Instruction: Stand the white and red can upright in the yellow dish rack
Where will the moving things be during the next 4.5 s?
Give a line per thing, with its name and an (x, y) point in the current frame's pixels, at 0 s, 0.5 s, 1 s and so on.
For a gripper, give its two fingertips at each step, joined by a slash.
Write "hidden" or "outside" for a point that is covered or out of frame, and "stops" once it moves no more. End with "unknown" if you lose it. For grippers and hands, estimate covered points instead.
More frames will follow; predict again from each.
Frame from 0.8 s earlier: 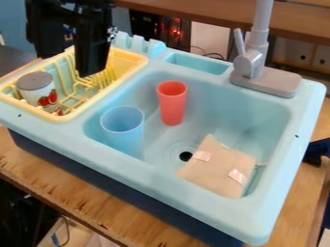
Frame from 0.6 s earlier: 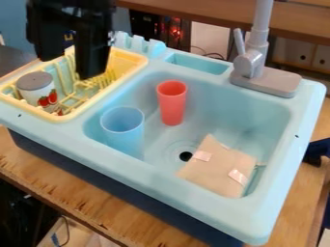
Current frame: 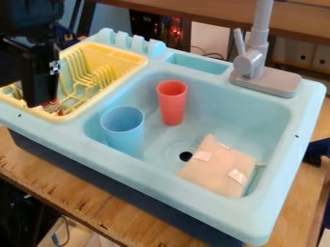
white and red can: (41, 95) (41, 95) (41, 95) (41, 95) (41, 95) (44, 94) (54, 89) (57, 88) (61, 86) (65, 84)
black robot gripper: (5, 85)/(41, 104) (2, 91)/(26, 110) (0, 92)/(15, 108) (0, 85)/(13, 98) (0, 88)/(19, 101) (7, 87)/(37, 97) (21, 92)/(51, 101) (29, 80)/(59, 88) (37, 68)/(66, 75) (45, 56)/(74, 61)

